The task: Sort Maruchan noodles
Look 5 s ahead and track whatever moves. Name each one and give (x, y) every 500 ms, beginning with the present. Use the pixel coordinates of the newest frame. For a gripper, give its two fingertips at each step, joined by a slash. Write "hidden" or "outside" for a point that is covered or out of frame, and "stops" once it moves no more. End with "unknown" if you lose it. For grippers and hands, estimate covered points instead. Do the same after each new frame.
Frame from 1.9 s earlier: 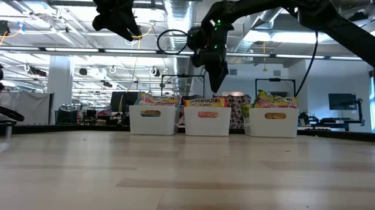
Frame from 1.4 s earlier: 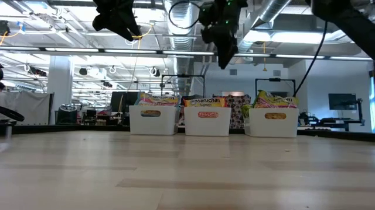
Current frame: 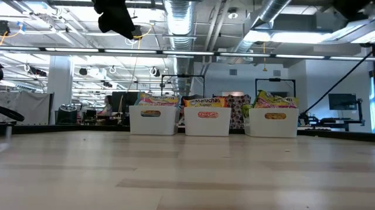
orange Maruchan chicken ramen packet: hidden hidden hidden hidden hidden hidden hidden hidden (226, 82) (209, 79) (210, 83)
robot's left gripper: (133, 37)/(134, 30) (133, 36)/(134, 29) (132, 35)/(134, 27) (132, 35)/(134, 27) (132, 35)/(134, 27) (132, 35)/(134, 27) (133, 37)/(134, 31) (133, 41)/(134, 37) (131, 46)/(133, 43) (128, 50)/(131, 47) (125, 52)/(129, 50)
robot's right gripper: outside outside outside outside outside outside outside (310, 65)/(310, 65) (235, 66)/(235, 66) (218, 70)/(218, 70) (216, 71)/(216, 71)

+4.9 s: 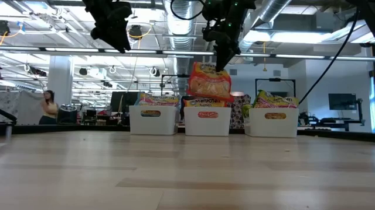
orange Maruchan chicken ramen packet: (210, 81) (207, 93) (207, 103) (207, 104) (207, 104) (207, 106) (207, 109) stops
robot's left gripper: (125, 52)/(129, 50) (124, 53)/(129, 51) (124, 53)/(129, 51) (124, 53)/(128, 51) (123, 53)/(129, 51) (123, 53)/(129, 51) (123, 53)/(129, 51) (126, 43)/(130, 38) (111, 21)/(111, 11) (94, 33)/(91, 23) (103, 56)/(101, 46)
robot's right gripper: (217, 72)/(217, 72) (212, 80)/(212, 80) (212, 89)/(212, 89) (214, 86)/(218, 87) (208, 69)/(214, 74) (207, 99)/(212, 103) (207, 99)/(213, 102) (199, 53)/(204, 60) outside outside outside

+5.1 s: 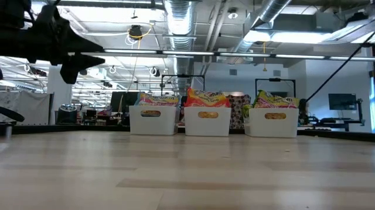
robot's left gripper: (104, 59)/(102, 49) (104, 65)/(102, 54) (104, 65)/(102, 55) stops
robot's right gripper: outside outside outside (305, 32)/(298, 43) (299, 50)/(293, 61) (312, 41)/(301, 55) stops

